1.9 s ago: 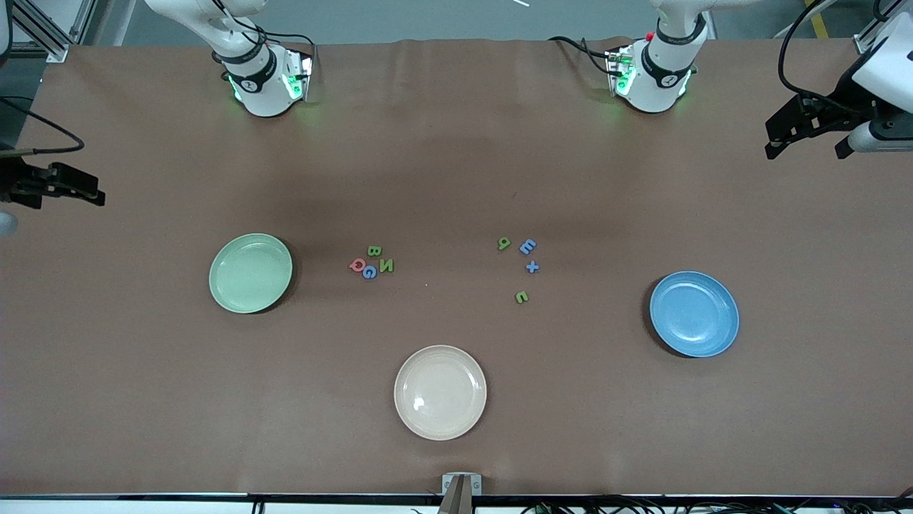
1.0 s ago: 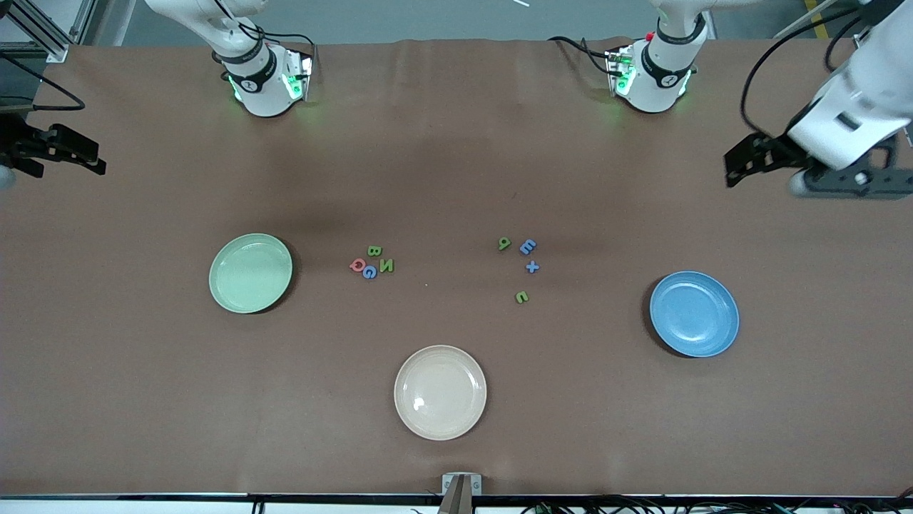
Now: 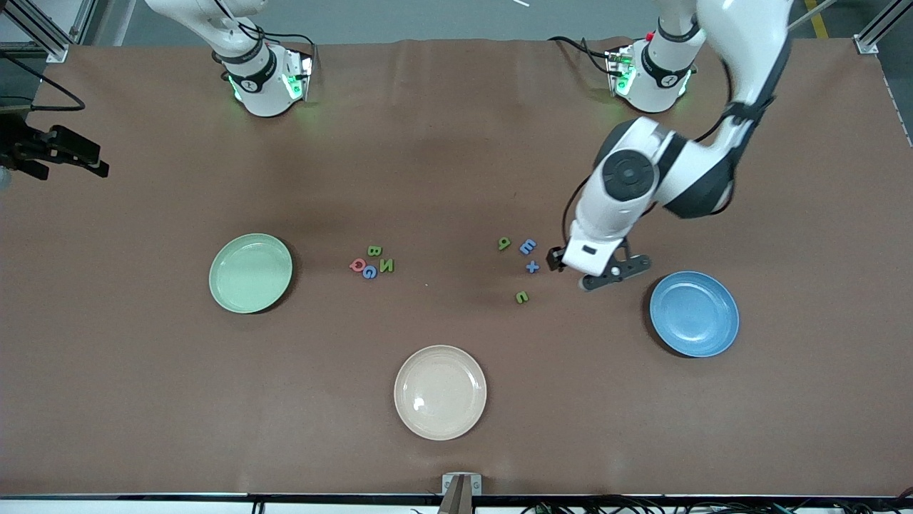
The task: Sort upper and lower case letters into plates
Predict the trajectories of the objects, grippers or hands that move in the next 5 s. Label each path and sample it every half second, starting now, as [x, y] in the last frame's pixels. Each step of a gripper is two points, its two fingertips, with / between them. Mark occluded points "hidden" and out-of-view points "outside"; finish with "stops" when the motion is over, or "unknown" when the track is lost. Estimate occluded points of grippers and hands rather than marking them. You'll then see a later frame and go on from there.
blue letter x: [532, 267] hidden hidden hidden hidden hidden hidden hidden [682, 310] stops
robot's left gripper: [561, 268]/[596, 255] [525, 273]/[551, 256] [523, 274]/[542, 259] [527, 275]/[534, 268] [565, 297]/[573, 290] [650, 314]/[659, 307] [680, 313]/[689, 305] [654, 319]/[681, 296] [579, 296]/[604, 272] [531, 268]/[551, 243] [525, 262]/[542, 238]
robot's right gripper: [51, 176]/[107, 173] [48, 177]/[104, 174] [48, 177]/[103, 175] [48, 177]/[104, 175] [43, 177]/[99, 174] [64, 218]/[118, 216] [105, 258]/[153, 261] [212, 279]/[250, 291] [286, 282]/[318, 298] [316, 277]/[346, 294] [323, 270]/[352, 288]

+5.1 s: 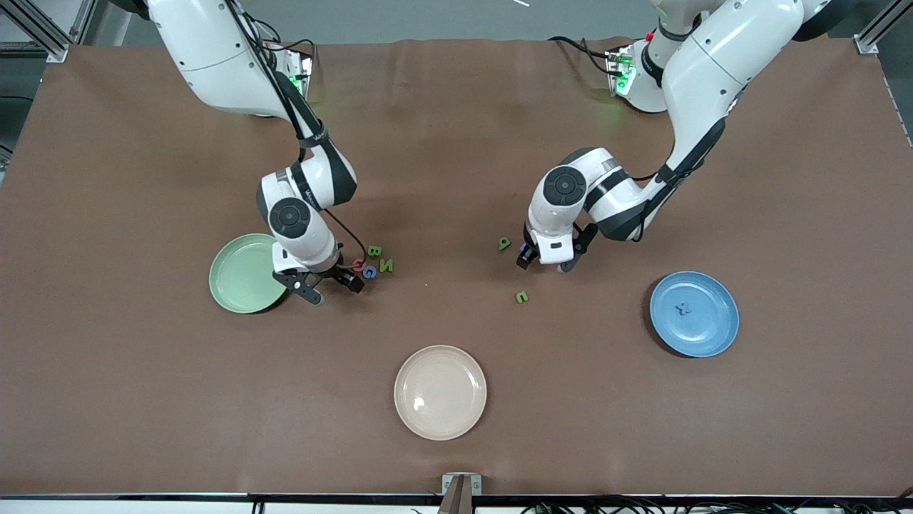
red letter Q: [357, 266] hidden [357, 266] [357, 266] hidden hidden hidden hidden [254, 258] stops
robot's left gripper: [525, 262]/[542, 238] [524, 260]/[538, 239] [522, 256]/[530, 244] [554, 285]/[562, 273] [643, 313]/[653, 301] [709, 315]/[720, 304] [699, 319]/[719, 302] [631, 311]/[660, 289] [546, 304]/[571, 288] [513, 301]/[532, 289] [517, 302]/[532, 293]
robot's right gripper: [325, 269]/[354, 287] [339, 257]/[368, 275] [341, 252]/[369, 269] [348, 259]/[364, 269] [347, 261]/[358, 268] [270, 258]/[283, 262] [241, 253]/[253, 256] [246, 256]/[258, 260] [248, 257]/[262, 261] [234, 256]/[267, 264] [191, 260]/[230, 267]

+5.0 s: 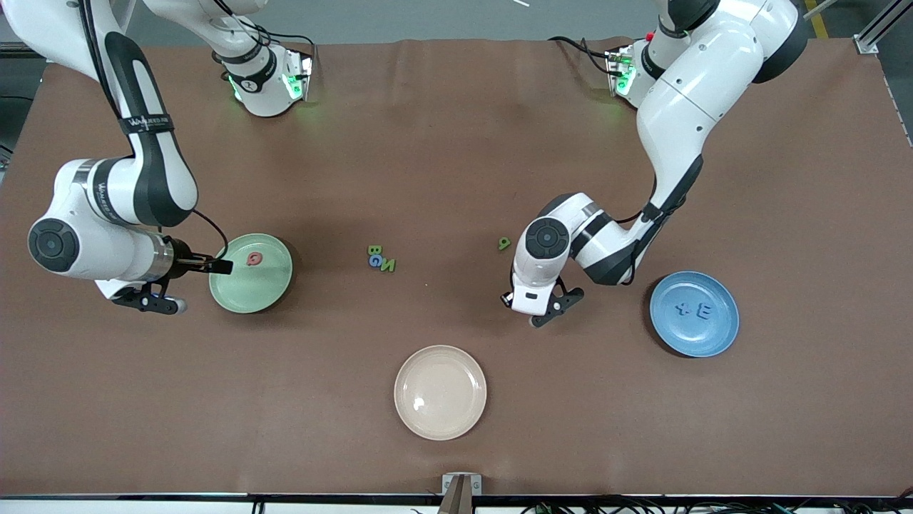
robot's left gripper: [517, 302]/[532, 293] [523, 304]/[531, 298] [597, 322]/[606, 315] [671, 311]/[679, 304] [677, 309]/[698, 291] [614, 300]/[642, 274] [528, 274]/[553, 250] [499, 254]/[515, 231] [498, 256]/[512, 233] stops
robot's right gripper: [192, 260]/[230, 267] [194, 263]/[233, 270] [211, 271]/[250, 277] [231, 279]/[270, 286] [251, 283]/[289, 289] [268, 287]/[305, 293] [274, 290]/[311, 295] [295, 291]/[331, 297] [354, 283]/[388, 291] [372, 270]/[405, 279] [385, 261]/[417, 270]

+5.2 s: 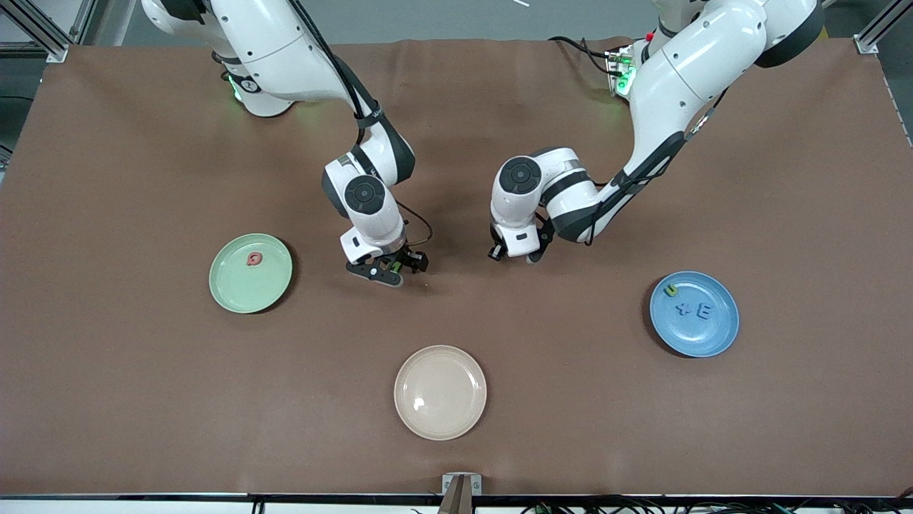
green letter N: [394, 267] [394, 268] [343, 274] hidden [250, 268] [263, 266] [278, 263] stops
robot's left gripper: [500, 254]/[506, 242] [518, 286]/[525, 273] [608, 334]/[617, 320] [677, 334]/[688, 323] [688, 330]/[700, 318] [697, 340]/[723, 312] [756, 339]/[798, 317] [799, 291]/[858, 277] [807, 240]/[864, 230] [795, 186]/[856, 177] [776, 155]/[837, 148]
robot's right gripper: [389, 262]/[415, 269] [392, 265]/[406, 269] [356, 271]/[371, 276] [280, 266]/[296, 268] [247, 266]/[262, 268] [256, 264]/[271, 266] [274, 259]/[289, 260] [248, 259]/[283, 262] [199, 264]/[239, 266] [179, 271]/[222, 274] [222, 268]/[264, 275]

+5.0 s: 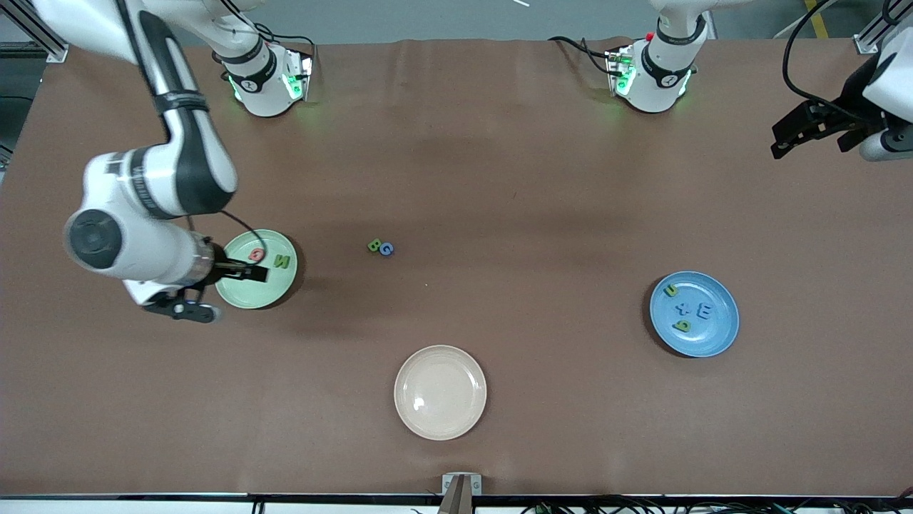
green letter B: [374, 246] [374, 246] hidden hidden hidden hidden hidden [357, 251] [319, 261] [283, 270] [271, 273]
robot's left gripper: [777, 156]/[837, 149] [773, 159]/[834, 152] [773, 160]/[834, 154] [779, 166]/[837, 159] [776, 180]/[833, 174] [786, 180]/[843, 172] stops
robot's right gripper: [220, 268]/[261, 275] [317, 251]/[352, 260] [337, 234]/[370, 242] [338, 245]/[369, 254] [340, 250]/[371, 259] [349, 246]/[379, 255] [356, 243]/[385, 251] [367, 244]/[379, 247] [346, 252]/[358, 255] [273, 269]/[287, 270] [234, 278]/[247, 278]

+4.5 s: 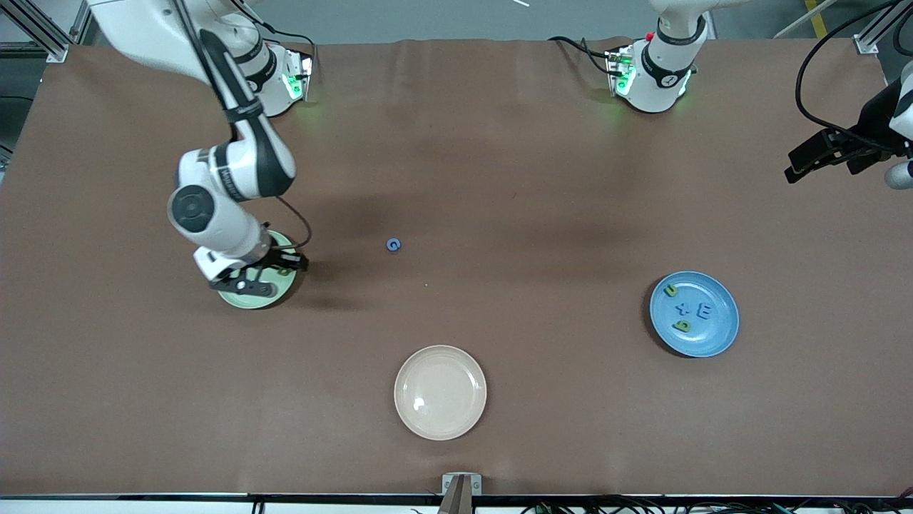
green letter B: [284, 270] [272, 273] [260, 277] [248, 280] [248, 280] [248, 280] [248, 280] [248, 280] [248, 280] [248, 280] hidden
robot's right gripper: [278, 268]/[292, 269] [234, 278]/[247, 278] [239, 278]/[252, 279] [232, 273]/[267, 277] [293, 259]/[330, 269] [343, 247]/[377, 259] [362, 244]/[394, 256] [376, 238]/[403, 247] [384, 242]/[398, 247] [381, 244]/[393, 248] [304, 266]/[317, 269]

